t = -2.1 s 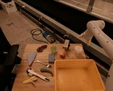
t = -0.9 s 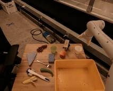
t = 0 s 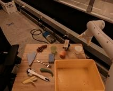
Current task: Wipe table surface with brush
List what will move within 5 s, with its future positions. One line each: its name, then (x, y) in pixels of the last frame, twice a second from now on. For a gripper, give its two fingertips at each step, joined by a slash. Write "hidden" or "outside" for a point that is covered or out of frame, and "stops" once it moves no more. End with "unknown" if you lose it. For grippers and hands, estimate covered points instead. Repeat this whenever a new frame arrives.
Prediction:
robot's right gripper: (87, 45)/(78, 39) (86, 43)/(75, 38) (76, 44)/(64, 44) (72, 47)/(61, 49) (70, 45)/(58, 49) (59, 46)/(48, 53) (54, 50)/(44, 57) (52, 50)/(43, 57) (45, 56)/(37, 65) (42, 62)/(33, 72) (42, 62)/(34, 71)

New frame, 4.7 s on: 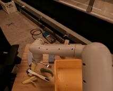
white dish brush: (37, 75) (37, 75) (37, 75) (37, 75) (37, 75) (38, 75) (38, 75) (37, 75) (38, 74) (39, 70) (35, 70)
robot's right gripper: (42, 62)/(34, 72) (40, 62)/(32, 72) (37, 66)/(29, 76) (39, 68)/(31, 78) (41, 68)/(33, 78) (39, 70)/(34, 75) (36, 73)/(36, 73) (35, 73)/(34, 74) (36, 74)/(36, 74) (37, 69)/(37, 69) (33, 69)/(33, 70)

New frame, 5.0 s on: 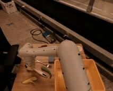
white dish brush: (35, 70) (37, 73) (39, 75) (39, 75) (39, 75) (39, 75) (39, 75) (39, 75) (38, 75) (37, 74) (36, 73)
robot's right gripper: (33, 69)/(33, 70) (32, 74)/(32, 75) (38, 75)/(37, 75) (38, 75)/(37, 75) (38, 75)/(37, 75) (38, 75)/(37, 75) (38, 74)/(38, 75) (37, 74)/(37, 75) (37, 75)/(36, 75) (36, 73)/(35, 73) (33, 73)/(33, 74)

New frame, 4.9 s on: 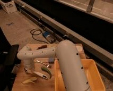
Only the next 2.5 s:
white dish brush: (35, 73) (36, 72) (37, 71) (36, 71) (37, 75) (40, 73)
robot's right gripper: (34, 73)/(33, 73) (36, 74)/(36, 75) (39, 70)/(39, 71) (34, 71)/(33, 71) (34, 75)/(34, 76) (39, 74)/(38, 74)

